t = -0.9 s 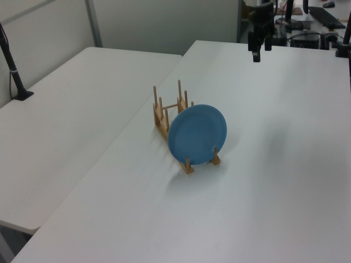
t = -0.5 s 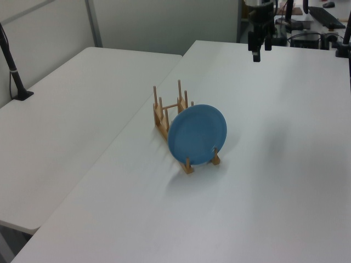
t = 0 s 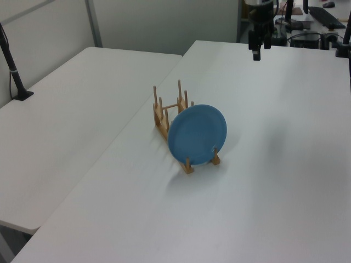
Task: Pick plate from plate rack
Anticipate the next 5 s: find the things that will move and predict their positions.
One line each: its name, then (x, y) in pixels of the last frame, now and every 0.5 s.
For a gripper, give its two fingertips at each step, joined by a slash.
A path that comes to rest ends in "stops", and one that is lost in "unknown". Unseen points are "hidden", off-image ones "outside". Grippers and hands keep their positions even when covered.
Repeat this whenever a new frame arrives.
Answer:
blue plate: (197, 135) (197, 135) (197, 135) (197, 135) (196, 136) (193, 131) (186, 109) (200, 85) (238, 86) (261, 106) (264, 110)
gripper: (267, 49)/(257, 60) (241, 41)/(236, 53) (215, 68)/(217, 83) (200, 95)/(202, 111) (197, 105)/(199, 113) (197, 106)/(197, 108) (190, 78)/(190, 80) (206, 61)/(205, 62) (246, 61)/(246, 61) (264, 92)/(264, 92) (266, 98)/(266, 99)

